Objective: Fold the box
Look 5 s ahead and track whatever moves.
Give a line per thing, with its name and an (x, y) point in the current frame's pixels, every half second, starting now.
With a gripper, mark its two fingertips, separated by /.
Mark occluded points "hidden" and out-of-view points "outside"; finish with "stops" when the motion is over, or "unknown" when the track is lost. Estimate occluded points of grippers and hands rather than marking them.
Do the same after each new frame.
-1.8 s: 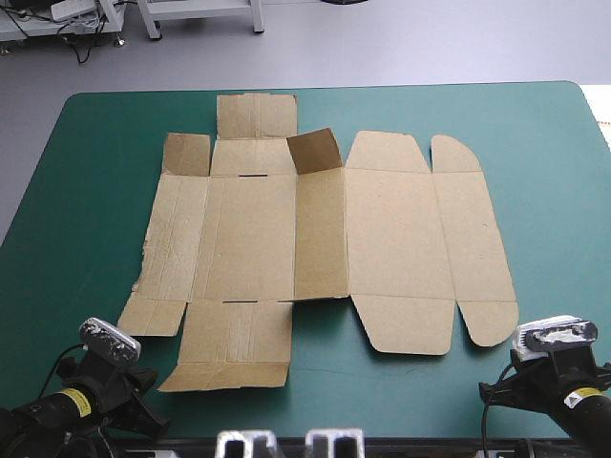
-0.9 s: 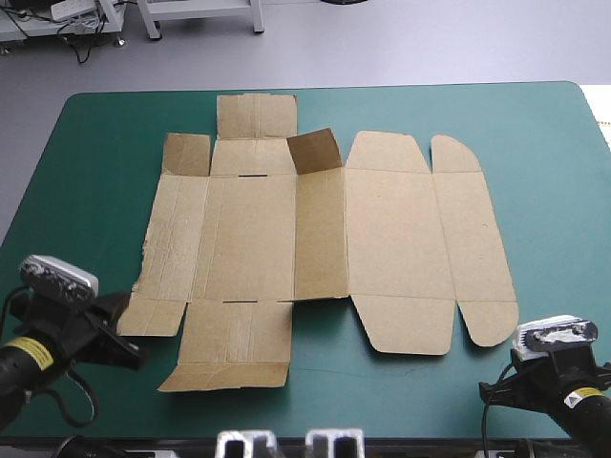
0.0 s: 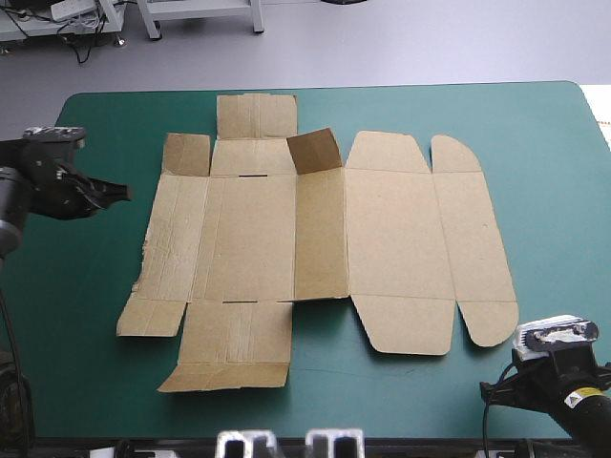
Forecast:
brown cardboard box: (313, 242) (313, 242) (313, 242) (314, 242) (326, 241) (336, 240) (339, 239) (335, 224) (350, 241) (341, 282) (331, 297)
left gripper: (84, 190)/(103, 208) (76, 209)/(89, 223) (98, 220)/(112, 230) (125, 252)/(152, 241) (152, 268)/(174, 254) (177, 279)/(191, 266) (189, 271)/(193, 267) (188, 231)/(191, 227) (223, 183)/(226, 184) (268, 164)/(269, 168) (288, 157)/(289, 161)

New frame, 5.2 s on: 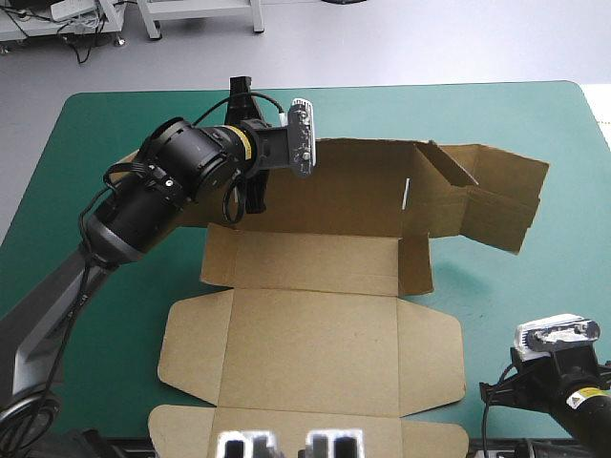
brown cardboard box: (330, 294) (319, 303) (310, 310) (305, 311) (305, 311) (305, 311) (298, 312) stops
left gripper: (290, 153)/(291, 156) (283, 185)/(284, 189) (277, 213)/(278, 217) (276, 221)/(277, 225) (276, 221)/(277, 225) (277, 220)/(278, 224) (280, 216)/(280, 219) stops
right gripper: (500, 385)/(550, 371) (509, 360)/(539, 326) (515, 315)/(527, 270) (505, 185)/(509, 170) (462, 147)/(466, 141) (441, 180)/(445, 176) (429, 221)/(432, 217) (419, 249)/(422, 244) (409, 263)/(410, 258) (398, 272)/(403, 266) (392, 257)/(411, 248)

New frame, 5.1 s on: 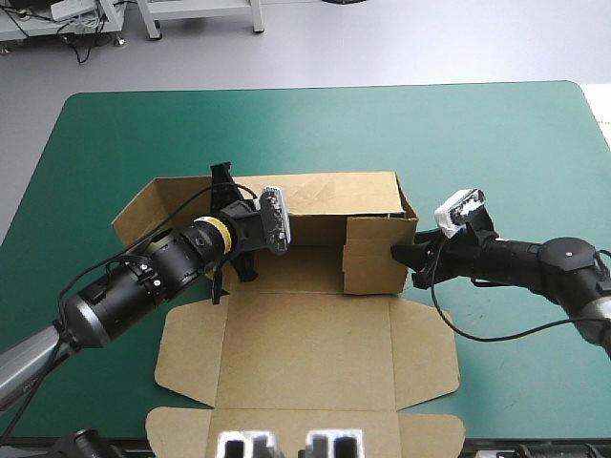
brown cardboard box: (295, 312) (299, 310) (302, 309) (304, 307) (328, 310) (317, 305) (323, 303) (330, 308) (336, 313) (342, 317) (346, 317)
left gripper: (283, 212)/(284, 216) (284, 211)/(285, 215) (285, 204)/(287, 222) (286, 198)/(289, 229) (330, 216)/(334, 267) (171, 145)/(214, 190) (97, 196)/(132, 209) (97, 207)/(123, 216) (102, 214)/(118, 223) (105, 220)/(114, 227) (106, 217)/(114, 224)
right gripper: (390, 252)/(413, 243) (385, 245)/(409, 240) (388, 238)/(403, 235) (390, 231)/(397, 230) (394, 229)/(401, 228) (394, 223)/(401, 222) (408, 215)/(415, 213) (411, 194)/(424, 189) (414, 172)/(433, 163) (415, 158)/(439, 146) (408, 176)/(426, 167)

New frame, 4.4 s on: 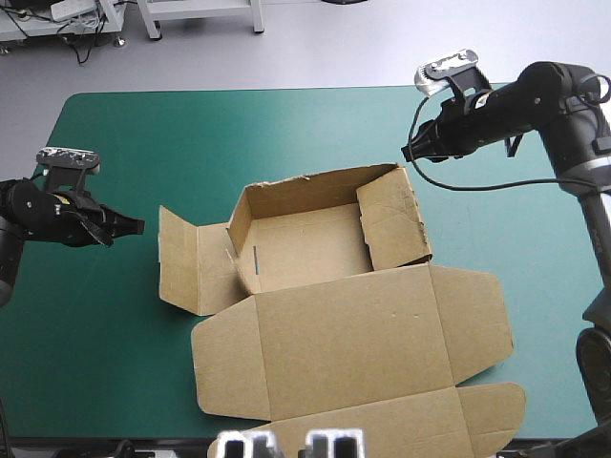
brown cardboard box: (342, 317) (345, 317) (348, 317) (351, 317) (331, 275) (311, 234) (291, 193) (291, 190) (300, 177) (308, 176) (298, 173)
left gripper: (105, 220)/(114, 228) (106, 218)/(114, 225) (106, 215)/(114, 222) (107, 212)/(114, 218) (85, 199)/(91, 205) (63, 187)/(68, 192) (43, 174)/(46, 179) (81, 163)/(84, 167) (140, 146)/(143, 150) (159, 132)/(162, 138) (158, 127)/(161, 134)
right gripper: (416, 155)/(441, 142) (409, 173)/(428, 164) (402, 191)/(415, 185) (395, 208)/(402, 206) (395, 159)/(402, 156) (395, 110)/(403, 107) (394, 61)/(403, 59) (390, 58)/(399, 56) (386, 47)/(394, 45) (382, 45)/(391, 43) (378, 49)/(386, 47)

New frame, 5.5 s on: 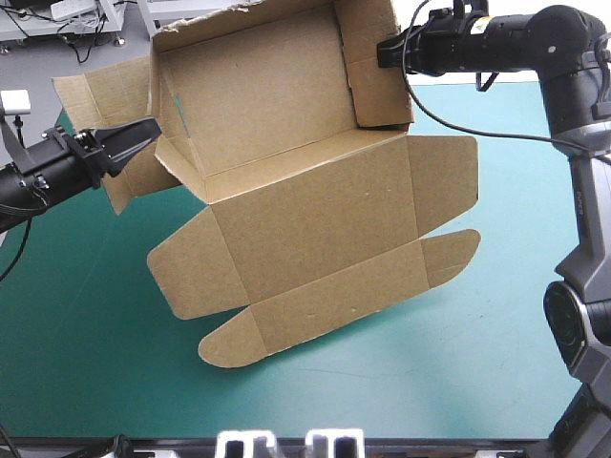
brown cardboard box: (291, 173) (297, 187) (298, 184) (305, 183) (264, 172) (269, 161) (291, 159) (299, 161) (320, 164) (322, 170) (315, 160)
left gripper: (157, 123)/(159, 130) (88, 55)/(95, 62) (56, 58)/(64, 64) (26, 89)/(34, 96) (46, 145)/(50, 152) (87, 132)/(90, 139) (129, 113)/(132, 120) (133, 111)/(135, 118) (189, 122)/(191, 129) (197, 122)/(199, 130) (193, 121)/(197, 132)
right gripper: (377, 50)/(386, 48) (382, 64)/(391, 62) (392, 57)/(401, 55) (402, 51)/(410, 49) (387, 35)/(396, 33) (391, 24)/(400, 22) (396, 20)/(405, 18) (390, 26)/(398, 24) (389, 28)/(397, 26) (389, 31)/(398, 29) (387, 33)/(395, 31)

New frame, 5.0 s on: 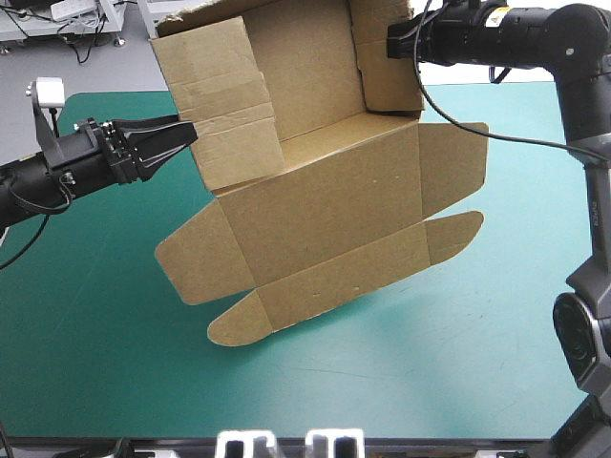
brown cardboard box: (316, 159) (298, 166) (270, 169) (265, 181) (272, 215) (279, 257) (309, 285) (313, 291) (318, 298) stops
left gripper: (194, 120)/(198, 132) (182, 124)/(189, 132) (160, 113)/(169, 114) (151, 123)/(161, 120) (168, 142)/(177, 140) (187, 166)/(194, 165) (225, 188)/(230, 188) (234, 193)/(240, 193) (243, 198)/(250, 199) (231, 198)/(260, 207) (224, 193)/(253, 206)
right gripper: (388, 32)/(396, 31) (373, 38)/(382, 36) (351, 46)/(359, 44) (346, 69)/(354, 67) (356, 104)/(364, 103) (363, 137)/(371, 135) (384, 171)/(391, 169) (386, 184)/(393, 182) (388, 196)/(396, 194) (384, 195)/(407, 190) (385, 160)/(414, 154)

